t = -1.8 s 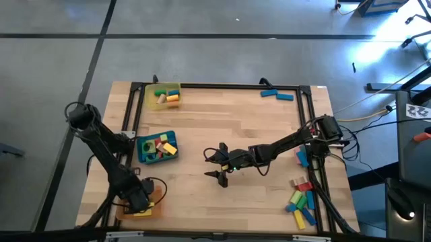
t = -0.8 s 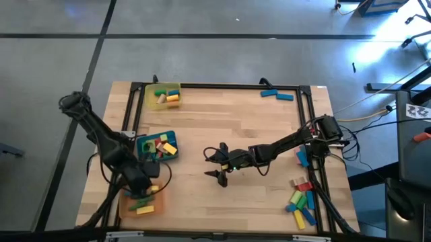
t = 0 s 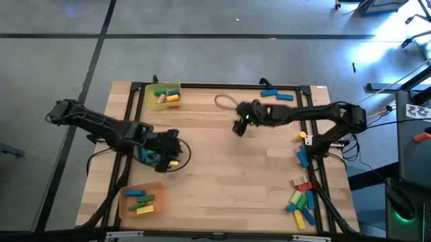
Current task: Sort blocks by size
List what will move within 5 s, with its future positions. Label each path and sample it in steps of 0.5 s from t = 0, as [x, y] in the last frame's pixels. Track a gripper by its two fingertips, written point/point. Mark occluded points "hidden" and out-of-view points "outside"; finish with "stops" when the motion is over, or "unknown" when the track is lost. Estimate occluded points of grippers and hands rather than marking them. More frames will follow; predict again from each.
blue rectangular block: [269, 93] hidden hidden hidden hidden hidden hidden [256, 116] stops
robot's left gripper: [183, 153]/[180, 161] [199, 133]/[198, 141] [199, 120]/[200, 128] stops
robot's right gripper: [234, 121]/[241, 113] [256, 94]/[266, 89] [262, 91]/[266, 89] [262, 94]/[262, 93] [253, 107]/[253, 107] [254, 108]/[254, 107] [255, 106]/[256, 104] [256, 119]/[257, 108] [254, 120]/[255, 111] [253, 119]/[255, 115] [252, 118]/[254, 115]

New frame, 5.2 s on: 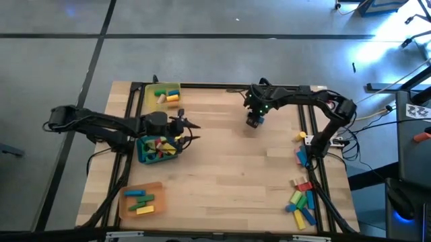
blue rectangular block: [257, 118] [236, 132] [213, 159] [192, 174] [169, 182] [158, 187] stops
robot's left gripper: [201, 129]/[201, 137] [194, 150]/[192, 158] [178, 157]/[176, 165] [173, 153]/[171, 162] [173, 153]/[171, 161] [173, 153]/[171, 161] [173, 153]/[171, 161] [173, 153]/[171, 161] [173, 153]/[171, 161] [173, 153]/[171, 161] [170, 157]/[168, 165]
robot's right gripper: [250, 119]/[252, 115] [231, 135]/[232, 130] [208, 161]/[208, 155] [185, 178]/[185, 171] [163, 186]/[163, 179] [152, 190]/[152, 183] [152, 188]/[152, 181] [152, 189]/[152, 181] [153, 189]/[153, 181] [156, 191]/[155, 178] [175, 193]/[174, 182]

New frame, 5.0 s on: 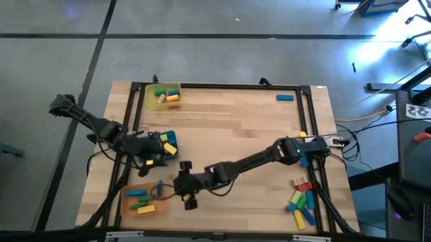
blue rectangular block: [160, 188] [160, 188] [154, 194] [157, 196] stops
blue rectangular block: [285, 97] [285, 97] [285, 97] [285, 97] [285, 97] [285, 97] hidden hidden [285, 97] [285, 97] [274, 104]
robot's left gripper: [170, 157]/[168, 165] [167, 179]/[164, 187] [155, 186]/[153, 194] [157, 187]/[154, 195] [173, 185]/[170, 193] [183, 171]/[181, 179] [188, 162]/[186, 170] [192, 149]/[192, 157] [195, 139]/[195, 148] stops
robot's right gripper: [175, 193]/[174, 182] [188, 200]/[188, 190] [191, 199]/[191, 189] [196, 199]/[196, 189] [221, 175]/[222, 166] [233, 148]/[234, 139] [261, 125]/[266, 118] [275, 104]/[283, 100] [282, 97]/[286, 96] [279, 97]/[280, 97] [268, 105]/[268, 105]

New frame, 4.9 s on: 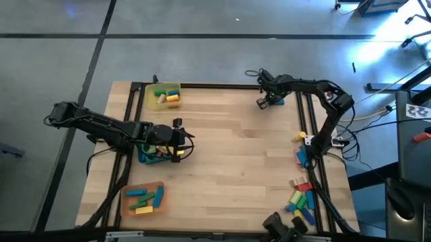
blue rectangular block: [276, 101] [267, 112] [266, 120] [265, 120] [265, 121] [257, 127] [231, 142] [206, 162] [181, 179] [162, 189] [162, 190]
robot's left gripper: [195, 138]/[195, 146] [195, 138]/[195, 146] [195, 138]/[194, 146] [195, 138]/[194, 146] [195, 138]/[194, 146] [194, 142]/[194, 151] [184, 152]/[183, 160] [171, 149]/[170, 157] stops
robot's right gripper: [271, 103]/[271, 103] [260, 115]/[261, 115] [268, 122]/[270, 113] [266, 123]/[266, 114] [264, 125]/[264, 121] [256, 130]/[257, 125] [230, 146]/[231, 141] [203, 169]/[204, 162] [176, 183]/[176, 176] [157, 193]/[158, 186] [158, 193]/[159, 186]

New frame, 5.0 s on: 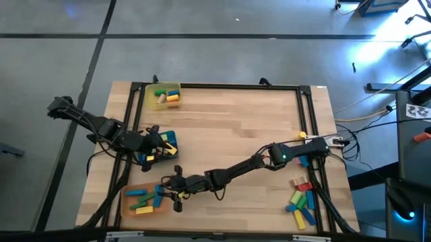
blue rectangular block: [162, 190] [161, 192] [161, 192] [161, 192] [161, 192] hidden [152, 197] stops
robot's left gripper: [172, 149]/[171, 157] [172, 149]/[171, 157] [172, 149]/[171, 157] [171, 155]/[169, 163] [175, 179]/[173, 184] [166, 190]/[166, 190] [143, 195]/[143, 195] [160, 203]/[160, 203] [172, 196]/[172, 196] [174, 191]/[174, 191] [179, 184]/[179, 184]
robot's right gripper: [158, 193]/[159, 186] [159, 194]/[160, 184] [156, 195]/[157, 182] [164, 203]/[164, 188] [202, 206]/[205, 196] [208, 205]/[211, 199] [208, 205]/[210, 199] [224, 192]/[227, 186] [246, 166]/[249, 161] [285, 152]/[290, 148] [293, 157]/[303, 150]

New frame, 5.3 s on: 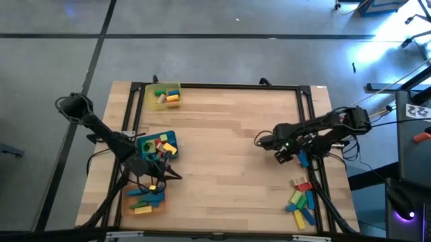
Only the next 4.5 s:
pink block: [298, 157] [298, 157] [293, 158] [280, 155] [277, 154] [277, 155] [278, 155] hidden hidden [230, 165]
blue rectangular block: [302, 159] [302, 159] [298, 158] [286, 153] [283, 151] [283, 151] [283, 151] [283, 151] [283, 151] hidden
robot's right gripper: [294, 158]/[304, 152] [292, 159]/[303, 154] [286, 160]/[297, 155] [273, 155]/[283, 149] [280, 158]/[288, 151] [270, 159]/[279, 153] [270, 159]/[280, 153] [271, 157]/[276, 155] [269, 158]/[271, 156] [228, 168]/[230, 166]

